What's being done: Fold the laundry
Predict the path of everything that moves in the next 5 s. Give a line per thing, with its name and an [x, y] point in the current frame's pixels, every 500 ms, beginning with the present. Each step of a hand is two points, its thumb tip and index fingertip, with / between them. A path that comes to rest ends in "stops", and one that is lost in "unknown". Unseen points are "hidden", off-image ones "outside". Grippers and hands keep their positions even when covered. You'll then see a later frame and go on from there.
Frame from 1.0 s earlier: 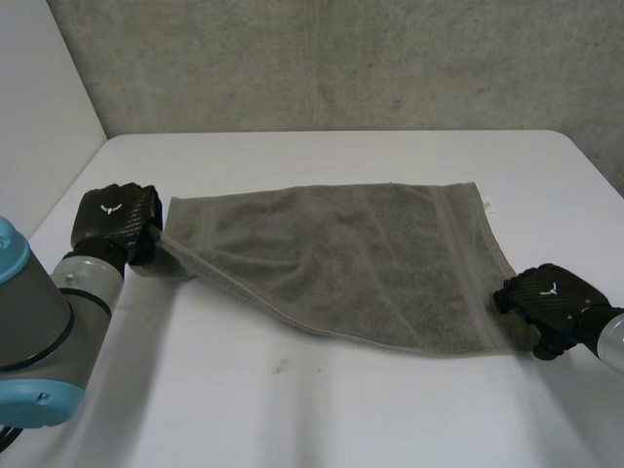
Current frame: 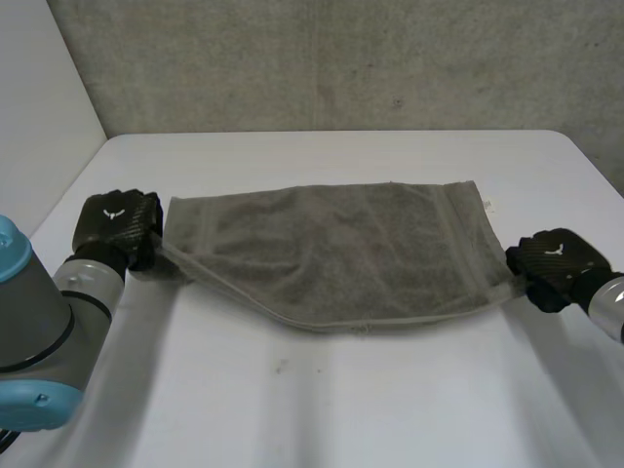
gray towel: [343, 254] [348, 287] [346, 265] [346, 264] [361, 266] [385, 270] [409, 275] [402, 277] [394, 278] [378, 279] [360, 279]
left robot hand: [156, 244]/[159, 230] [121, 306]/[129, 289] [175, 206]/[178, 191] [180, 236]/[193, 167] [183, 254]/[198, 163] [184, 264]/[195, 172] [184, 275]/[193, 181] [187, 279]/[197, 186] [190, 284]/[200, 190] stops
right robot hand: [527, 291]/[514, 270] [588, 314]/[571, 292] [525, 246]/[508, 222] [528, 267]/[507, 206] [518, 255]/[495, 189] [499, 221]/[476, 170] [480, 187]/[456, 151] [451, 213]/[436, 177] [422, 239]/[416, 203] [362, 271]/[351, 236] [294, 305]/[275, 270]

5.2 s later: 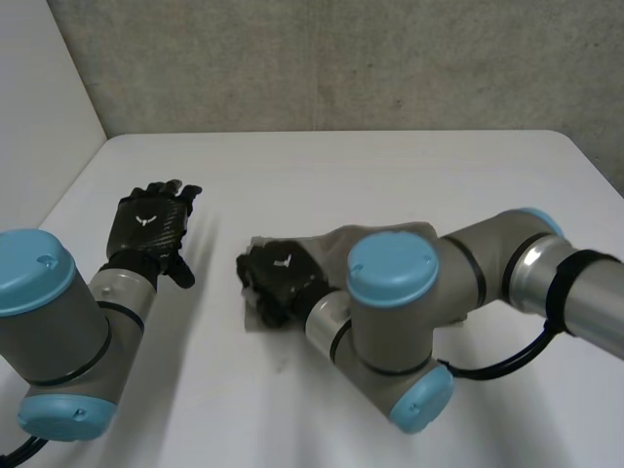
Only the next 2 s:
gray towel: [353, 279] [352, 279] [350, 279] [333, 280] [317, 282]
left robot hand: [189, 283]/[200, 189] [219, 298]/[236, 208] [266, 316]/[293, 231] [271, 310]/[292, 223] [276, 305]/[291, 215]
right robot hand: [267, 318]/[245, 284] [334, 323]/[308, 262] [449, 312]/[436, 283] [405, 309]/[387, 259] [360, 306]/[339, 236]

